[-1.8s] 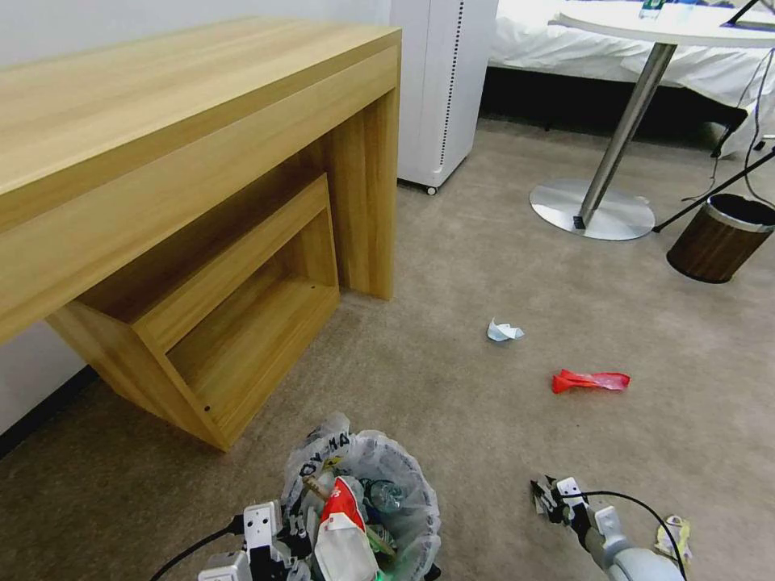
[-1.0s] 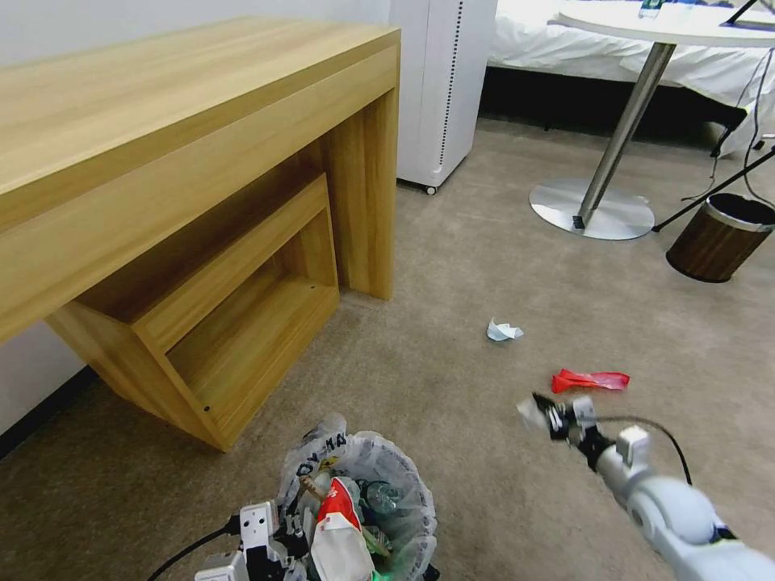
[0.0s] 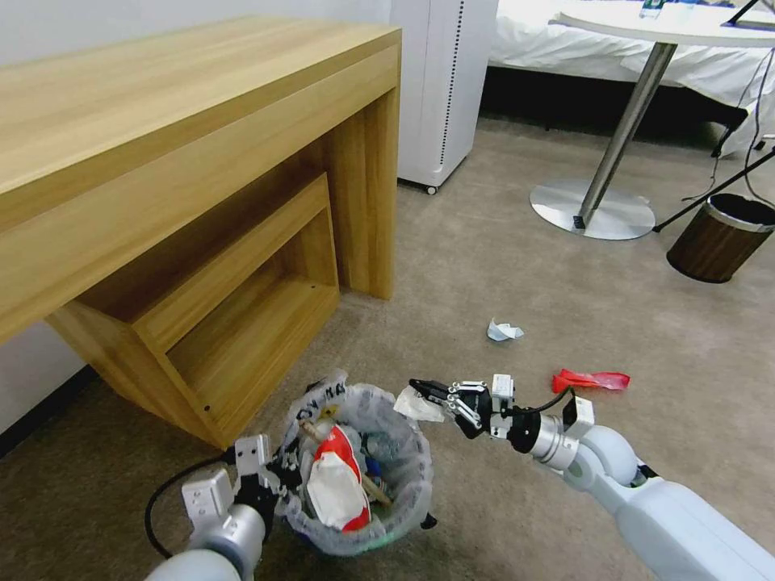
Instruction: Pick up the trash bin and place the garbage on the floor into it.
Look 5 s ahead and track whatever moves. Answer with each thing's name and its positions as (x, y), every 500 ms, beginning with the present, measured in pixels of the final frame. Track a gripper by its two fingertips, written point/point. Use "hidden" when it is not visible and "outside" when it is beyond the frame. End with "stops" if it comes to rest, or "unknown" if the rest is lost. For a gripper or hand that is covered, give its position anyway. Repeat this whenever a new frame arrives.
trash bin with plastic liner: (357, 468) (366, 448) (372, 435) (373, 433) (375, 432) (379, 436) (387, 437) (389, 435) (390, 435) (391, 439) (387, 441)
white paper scrap: (418, 405) (398, 402) (377, 401) (385, 409) (391, 406) (395, 408) (402, 409) (404, 407) (406, 407) (406, 411) (403, 413)
red plastic wrapper: (590, 381) (590, 381) (590, 381) (590, 381) (590, 381) (590, 381) (590, 381) (574, 374) (553, 364) (532, 357) (529, 356)
yellow and white wrapper: hidden hidden hidden hidden hidden (673, 539) (673, 539) (659, 525) (639, 506) (619, 489) (616, 487)
robot's left gripper: (297, 439)/(298, 439) (309, 422)/(310, 422) (322, 405)/(322, 405) (325, 403)/(325, 403) (322, 406)/(322, 406) (324, 408)/(324, 408) (331, 407)/(331, 407) (333, 401)/(334, 401) (333, 407)/(333, 407) (334, 409)/(334, 409) (331, 415)/(331, 415)
robot's right gripper: (411, 383)/(411, 383) (394, 380)/(394, 380) (371, 382)/(371, 382) (376, 374)/(371, 388) (408, 338)/(397, 375) (509, 288)/(478, 315) (606, 316)/(561, 330) (689, 338)/(629, 341) (702, 344)/(637, 345) (677, 343)/(615, 345) (655, 346)/(597, 350)

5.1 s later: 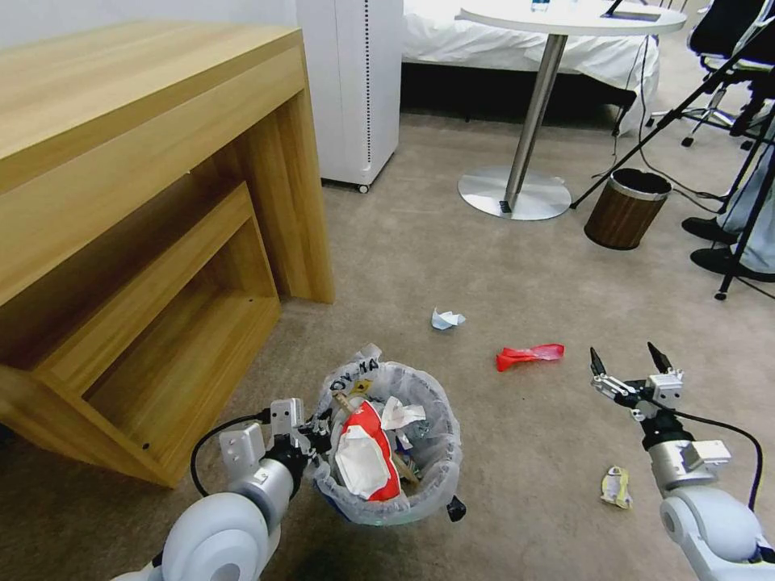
trash bin with plastic liner: (386, 442) (385, 449) (384, 454) (383, 460) (376, 469) (369, 477) (364, 482) (359, 483) (359, 486) stops
white paper scrap: (402, 414) (400, 420) (399, 425) (397, 431) (391, 439) (385, 447) (380, 451) (375, 453) (376, 456) stops
red plastic wrapper: (529, 356) (534, 372) (538, 385) (541, 396) (541, 396) (541, 396) (541, 396) (542, 396) (545, 398) (554, 401) (545, 397)
yellow and white wrapper: (616, 487) (626, 514) (637, 538) (645, 557) (645, 557) (645, 557) (645, 557) (645, 557) hidden hidden hidden
robot's left gripper: (329, 414)/(330, 414) (327, 420)/(328, 420) (328, 424)/(328, 424) (323, 430)/(323, 430) (314, 431)/(315, 431) (313, 450)/(313, 450) (308, 456)/(308, 456) (302, 453)/(302, 453) (303, 457)/(304, 457) stops
robot's right gripper: (653, 345)/(595, 349) (649, 344)/(592, 348) (650, 342)/(592, 347) (636, 344)/(580, 352) (605, 342)/(559, 360) (580, 372)/(543, 392) (577, 369)/(542, 386) (521, 372)/(488, 386) (546, 397)/(511, 409) (552, 403)/(517, 416) (533, 396)/(509, 406)

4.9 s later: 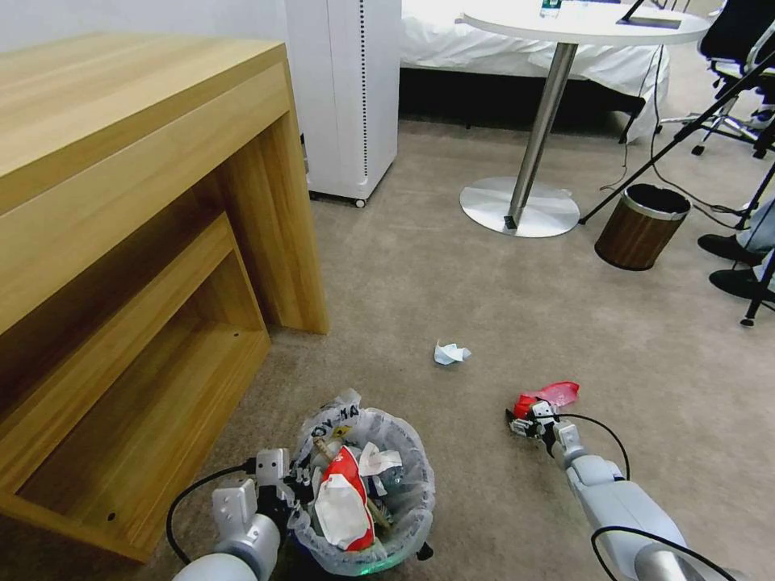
trash bin with plastic liner: (362, 490) (360, 488) (358, 483) (356, 476) (361, 456) (366, 445) (369, 439) (367, 444) (364, 452) (364, 458) (364, 465)
white paper scrap: (380, 460) (377, 458) (374, 454) (372, 447) (376, 429) (380, 417) (384, 411) (383, 417) (380, 425) (380, 430) (379, 437)
red plastic wrapper: (545, 398) (546, 391) (549, 377) (551, 330) (495, 249) (411, 308) (351, 367) (338, 407) (345, 416) (362, 421) (379, 433)
robot's left gripper: (308, 459)/(308, 459) (307, 456)/(307, 456) (305, 454)/(305, 454) (298, 446)/(299, 446) (313, 425)/(313, 425) (319, 401)/(319, 401) (320, 411)/(320, 411) (316, 421)/(316, 421) (314, 429)/(315, 429) (312, 435)/(312, 435) (312, 442)/(312, 442)
robot's right gripper: (535, 397)/(508, 407) (522, 391)/(513, 394) (512, 388)/(512, 388) (524, 317)/(524, 317) (457, 242)/(456, 243) (352, 320)/(352, 320) (318, 390)/(318, 391) (309, 429)/(309, 430) (314, 437)/(313, 437) (334, 445)/(334, 445) (351, 461)/(349, 464)

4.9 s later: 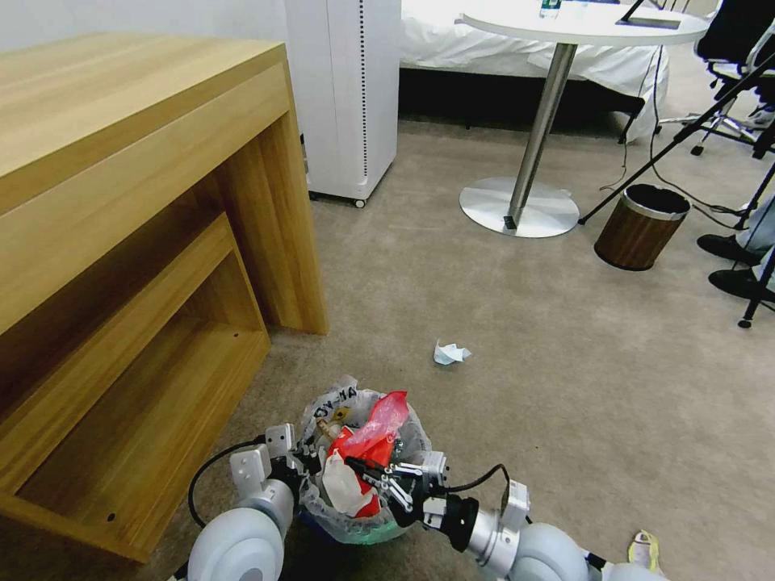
trash bin with plastic liner: (364, 465) (362, 468) (358, 468) (361, 463) (361, 449) (359, 434) (341, 431) (331, 438) (328, 449) (326, 460) (325, 471)
white paper scrap: (379, 437) (377, 439) (371, 439) (374, 435) (373, 421) (370, 406) (353, 403) (344, 410) (341, 420) (341, 430) (340, 440)
red plastic wrapper: (375, 432) (393, 437) (390, 451) (394, 449) (392, 434) (388, 417) (372, 415) (364, 423) (361, 434) (360, 445) (359, 456)
robot's left gripper: (312, 440)/(312, 440) (311, 446)/(311, 446) (304, 448)/(304, 448) (306, 435)/(306, 435) (309, 411)/(310, 411) (305, 415)/(305, 415) (286, 410)/(287, 409) (274, 412)/(274, 412) (271, 423)/(271, 423) (266, 428)/(266, 428) (264, 443)/(264, 443)
robot's right gripper: (348, 457)/(348, 457) (361, 444)/(347, 467) (382, 366)/(355, 404) (531, 275)/(485, 287) (620, 303)/(565, 303) (726, 357)/(656, 348) outside/(752, 404) (713, 439)/(656, 435) (676, 508)/(624, 502) (684, 553)/(628, 547) (679, 570)/(624, 564)

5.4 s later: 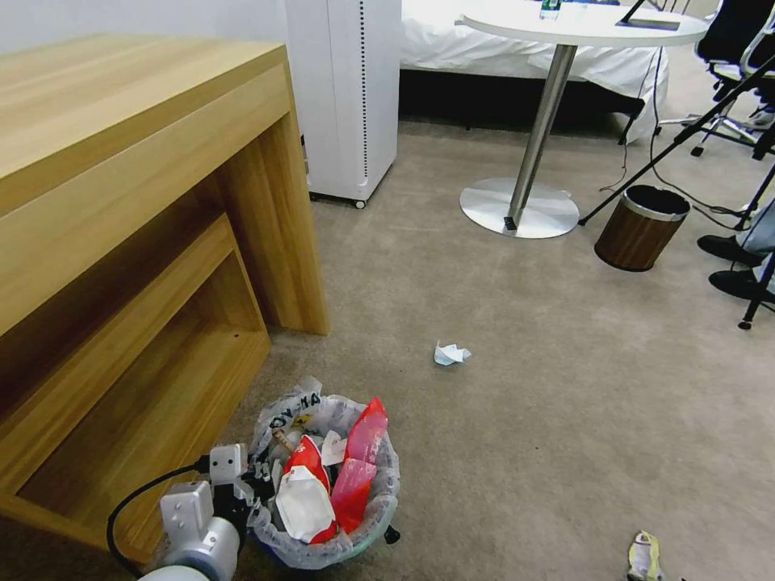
trash bin with plastic liner: (323, 479) (327, 481) (331, 480) (333, 473) (335, 478) (333, 477) (334, 469) (333, 450) (330, 453) stops
white paper scrap: (339, 448) (342, 449) (346, 447) (348, 442) (349, 447) (348, 446) (347, 438) (345, 419) (343, 423) stops
red plastic wrapper: (358, 465) (362, 465) (366, 464) (369, 459) (370, 464) (368, 463) (369, 455) (366, 434) (364, 437) stops
yellow and white wrapper: (645, 557) (645, 557) (645, 556) (645, 554) (653, 552) (654, 540) (659, 494) (644, 417) (538, 395) (432, 373) (364, 383)
robot's left gripper: (265, 451)/(266, 451) (269, 451)/(269, 451) (272, 454)/(273, 454) (275, 445)/(276, 445) (277, 449)/(278, 449) (274, 453)/(274, 453) (276, 443)/(276, 443) (272, 426)/(272, 426) (270, 430)/(270, 430) (267, 432)/(267, 432) (273, 435)/(273, 435)
robot's right gripper: outside/(634, 579) (688, 579)/(632, 574) (686, 579)/(631, 574) (677, 573)/(627, 569) (669, 565)/(638, 563) (655, 560)/(654, 560) (664, 506)/(664, 506) (645, 396)/(645, 396) (519, 329)/(519, 329) (399, 349)/(399, 349) (363, 411)/(363, 411)

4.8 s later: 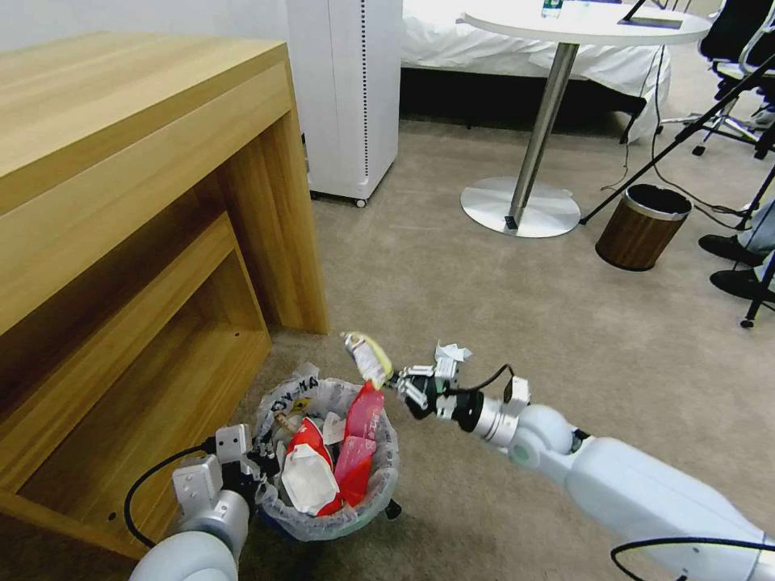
trash bin with plastic liner: (327, 458) (331, 458) (332, 462) (334, 465) (340, 468) (345, 472) (355, 475) (365, 478) (362, 478) (355, 479) (349, 479)
white paper scrap: (340, 428) (344, 428) (345, 433) (348, 436) (353, 438) (358, 441) (368, 443) (378, 446) (375, 447) (369, 447) (362, 447)
red plastic wrapper: (360, 443) (363, 442) (364, 447) (368, 449) (376, 453) (384, 458) (394, 462) (404, 466) (400, 467) (394, 467) (388, 467)
yellow and white wrapper: (368, 360) (357, 419) (349, 441) (352, 459) (354, 467) (355, 475) (364, 478) (372, 482) (370, 483) (364, 484) (358, 484)
robot's left gripper: (269, 436)/(270, 436) (272, 436)/(272, 436) (275, 440)/(275, 440) (276, 441)/(276, 441) (272, 449)/(272, 449) (287, 446)/(287, 446) (303, 442)/(303, 442) (309, 447)/(309, 447) (309, 449)/(309, 449) (301, 445)/(302, 445) (289, 447)/(290, 447)
robot's right gripper: (365, 374)/(365, 374) (354, 429)/(354, 429) (356, 431)/(350, 448) (372, 404)/(359, 449) (426, 313)/(403, 352) (612, 302)/(558, 306) (716, 353)/(645, 346) (708, 380)/(638, 367) (694, 378)/(625, 367) (667, 378)/(603, 371) (638, 366)/(578, 366)

